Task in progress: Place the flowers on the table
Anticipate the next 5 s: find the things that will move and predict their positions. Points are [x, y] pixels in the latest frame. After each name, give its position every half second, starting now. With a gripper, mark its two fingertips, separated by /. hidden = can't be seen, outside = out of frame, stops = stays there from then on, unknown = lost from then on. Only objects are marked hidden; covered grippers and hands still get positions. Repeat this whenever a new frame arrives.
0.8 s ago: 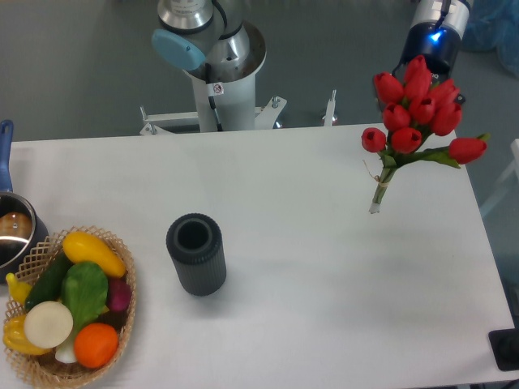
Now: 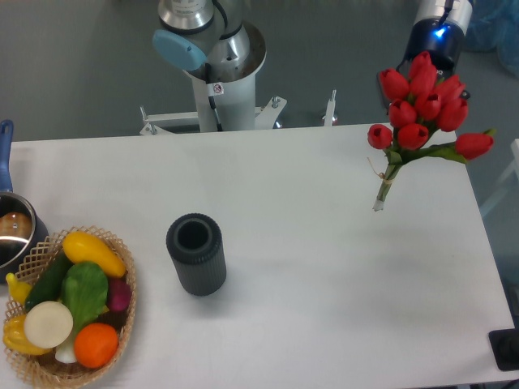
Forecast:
red tulip bouquet: [422, 122] [421, 125] [408, 140] [385, 174] [357, 214] [343, 230] [334, 239] [329, 246] [326, 250] [326, 252] [328, 257]
gripper: [414, 147]/[396, 142] [411, 146]/[393, 141] [406, 156]/[388, 152] [387, 178]/[372, 174] [364, 211]/[351, 207] [355, 220]/[345, 217] [346, 228]/[337, 224] [339, 235]/[330, 231] [337, 237]/[327, 233] [336, 238]/[326, 234] [345, 241]/[324, 232]

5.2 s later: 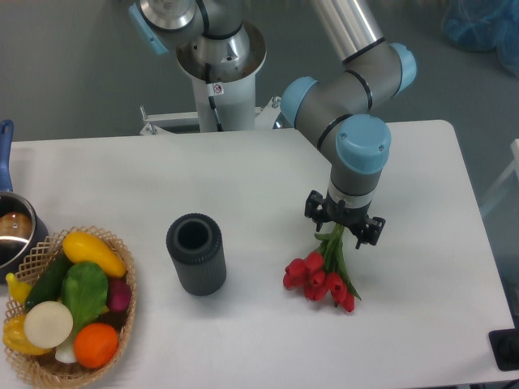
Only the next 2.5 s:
gripper: [356, 243]/[323, 229] [381, 244]/[336, 229] [421, 214]/[367, 210] [459, 178]/[400, 180] [467, 146]/[409, 146] [465, 133]/[409, 131]

